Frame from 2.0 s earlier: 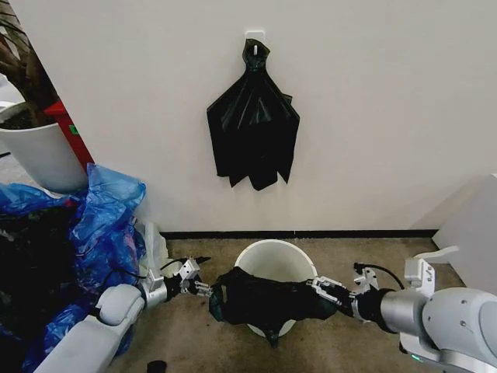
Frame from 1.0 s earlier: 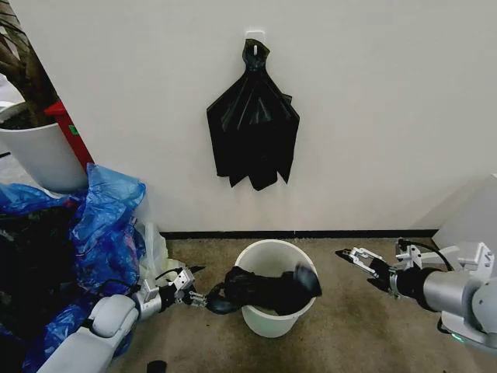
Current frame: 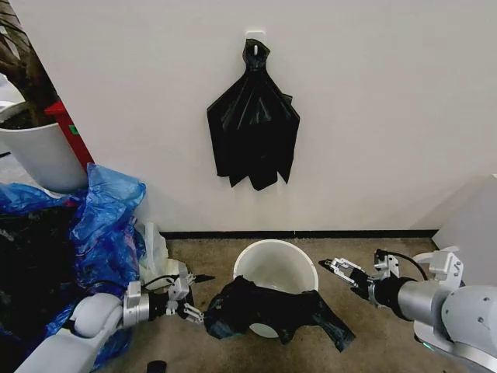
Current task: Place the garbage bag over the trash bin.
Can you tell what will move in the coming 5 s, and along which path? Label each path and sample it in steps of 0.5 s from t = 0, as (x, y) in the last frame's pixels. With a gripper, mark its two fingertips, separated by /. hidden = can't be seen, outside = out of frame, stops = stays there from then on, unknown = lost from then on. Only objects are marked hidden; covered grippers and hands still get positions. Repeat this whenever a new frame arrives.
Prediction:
black garbage bag: (271, 310) (272, 308) (272, 308) (272, 308) (272, 308) (272, 308) (272, 308) (272, 308) (271, 307) (265, 295) (259, 280)
white trash bin: (276, 287) (276, 287) (276, 287) (276, 287) (276, 287) (276, 287) (276, 287) (276, 287) (275, 287) (277, 276) (279, 269)
robot's left gripper: (212, 278)/(220, 308) (216, 287)/(218, 320) (210, 238)/(227, 258) (186, 217)/(214, 223) (178, 220)/(208, 225) (169, 211)/(200, 218) (159, 206)/(191, 213) (162, 206)/(193, 213) (160, 204)/(192, 210) (162, 202)/(194, 209) (167, 203)/(199, 209)
robot's right gripper: (348, 285)/(323, 263) (349, 287)/(323, 266) (350, 264)/(324, 247) (357, 224)/(330, 227) (335, 221)/(314, 231) (309, 218)/(291, 231) (299, 233)/(282, 245) (296, 246)/(278, 253) (286, 252)/(279, 255) (289, 249)/(289, 249) (308, 249)/(308, 249)

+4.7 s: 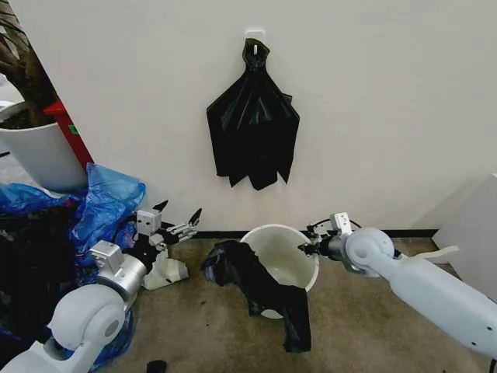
black garbage bag: (262, 288) (257, 274) (251, 260) (252, 264) (252, 274) (251, 280) (251, 280) (251, 280) (251, 279) stops
white trash bin: (278, 270) (279, 268) (280, 267) (280, 272) (278, 280) stops
robot's left gripper: (166, 203)/(198, 210) (166, 203)/(197, 208) (170, 210)/(201, 214) (169, 211)/(200, 215) (171, 213)/(202, 217) (172, 212)/(203, 216) (157, 220)/(187, 225) (159, 224)/(188, 229) (162, 223)/(191, 228) (163, 222)/(192, 227) (169, 225)/(198, 232)
robot's right gripper: (299, 246)/(299, 246) (318, 254)/(318, 254) (315, 265)/(315, 265) (314, 271)/(314, 271) (312, 280)/(312, 280) (318, 276)/(306, 269) (313, 248)/(283, 241) (281, 265)/(250, 263) (280, 266)/(253, 265) (275, 265)/(265, 264) (272, 261)/(272, 261)

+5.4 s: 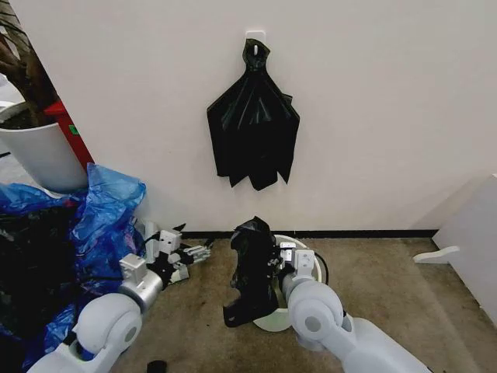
black garbage bag: (254, 273) (258, 273) (260, 273) (260, 273) (260, 273) (263, 275) (263, 274) (262, 271) (261, 258) (259, 246) (260, 233)
white trash bin: (278, 281) (278, 281) (278, 281) (278, 281) (278, 281) (280, 281) (280, 281) (280, 281) (275, 266) (269, 250) (263, 236)
robot's left gripper: (187, 227)/(215, 236) (229, 237)/(256, 246) (228, 236)/(255, 245) (233, 244)/(259, 253) (239, 251)/(266, 261) (242, 255)/(268, 264) (237, 258)/(263, 266) (243, 262)/(262, 268) (250, 266)/(254, 267) (239, 250)/(240, 250) (225, 218)/(226, 218)
robot's right gripper: (273, 257)/(273, 257) (277, 256)/(277, 256) (279, 256)/(279, 256) (279, 255)/(279, 255) (278, 256)/(278, 256) (278, 256)/(278, 256) (279, 256)/(279, 256) (280, 257)/(280, 257) (282, 258)/(282, 258) (287, 248)/(287, 248) (304, 227)/(304, 227)

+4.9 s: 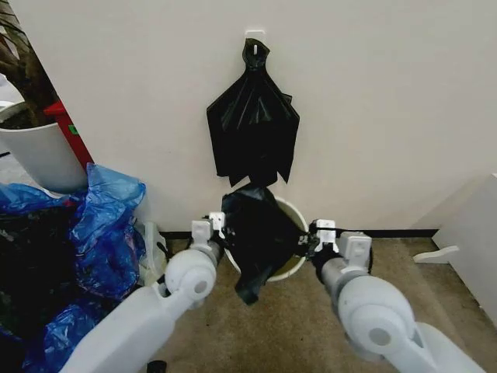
black garbage bag: (259, 235) (266, 222) (269, 225) (271, 226) (271, 225) (268, 224) (266, 222) (268, 223) stops
white trash bin: (265, 238) (254, 227) (254, 228) (258, 230) (257, 228) (254, 224) (250, 219) (252, 220) (251, 217) (248, 213) (247, 213)
robot's left gripper: (227, 222)/(228, 222) (215, 213)/(215, 213) (215, 212)/(216, 212) (221, 215)/(221, 215) (214, 217)/(215, 217) (208, 215)/(209, 215) (211, 207)/(212, 207) (213, 206)/(213, 206) (212, 203)/(212, 203) (208, 202)/(209, 202) (206, 208)/(206, 208)
robot's right gripper: (300, 230)/(300, 229) (321, 216)/(321, 216) (326, 215)/(326, 215) (324, 217)/(323, 217) (345, 210)/(328, 207) (343, 224)/(313, 214) (318, 247)/(295, 225) (304, 253)/(283, 232) (296, 253)/(287, 245) (299, 255)/(299, 255) (295, 269)/(294, 269)

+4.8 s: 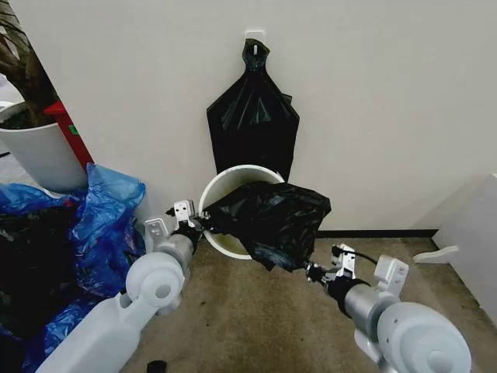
black garbage bag: (272, 222) (271, 229) (275, 229) (275, 228) (267, 231) (257, 238) (258, 241) (260, 242) (264, 242) (270, 243) (273, 245)
white trash bin: (246, 213) (248, 212) (252, 214) (259, 214) (251, 217) (245, 222) (251, 222) (256, 222) (260, 222) (265, 223) (268, 225)
robot's left gripper: (207, 207)/(207, 207) (209, 210)/(210, 210) (214, 215)/(215, 215) (221, 217)/(221, 217) (211, 217)/(211, 217) (203, 218)/(203, 218) (208, 206)/(209, 206) (218, 206)/(218, 206) (219, 204)/(220, 204) (226, 202)/(226, 202) (229, 205)/(229, 205)
robot's right gripper: (301, 259)/(301, 259) (293, 274)/(293, 274) (302, 267)/(301, 267) (309, 268)/(305, 267) (322, 275)/(301, 273) (342, 230)/(307, 238) (324, 221)/(292, 241) (315, 194)/(285, 219) (295, 205)/(272, 235) (304, 209)/(282, 238) (301, 203)/(279, 230)

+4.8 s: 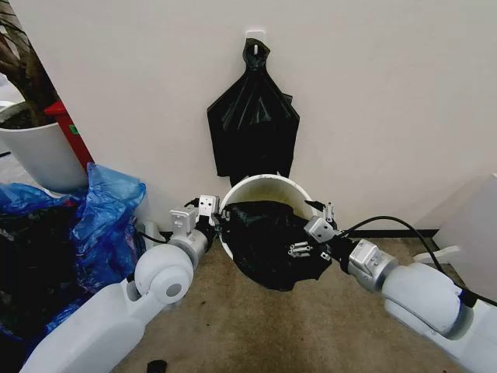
black garbage bag: (273, 244) (273, 246) (274, 246) (276, 242) (276, 241) (281, 244) (282, 245) (283, 245) (281, 240) (278, 232) (274, 223)
white trash bin: (268, 225) (268, 226) (269, 229) (269, 239) (272, 248) (279, 253) (279, 250) (279, 247) (279, 241) (276, 234) (271, 225)
robot's left gripper: (229, 205)/(229, 205) (229, 206)/(230, 206) (229, 207)/(229, 207) (233, 214)/(233, 214) (236, 216)/(237, 217) (246, 215)/(246, 216) (249, 207)/(249, 208) (247, 203)/(247, 203) (244, 201)/(244, 201) (241, 208)/(241, 209) (237, 208)/(237, 208)
robot's right gripper: (302, 202)/(279, 231) (292, 210)/(278, 229) (287, 216)/(285, 219) (295, 187)/(295, 187) (303, 178)/(303, 178) (304, 183)/(304, 184) (309, 207)/(309, 207) (310, 207)/(310, 208) (317, 200)/(315, 204) (345, 163)/(330, 183) (354, 161)/(324, 168)

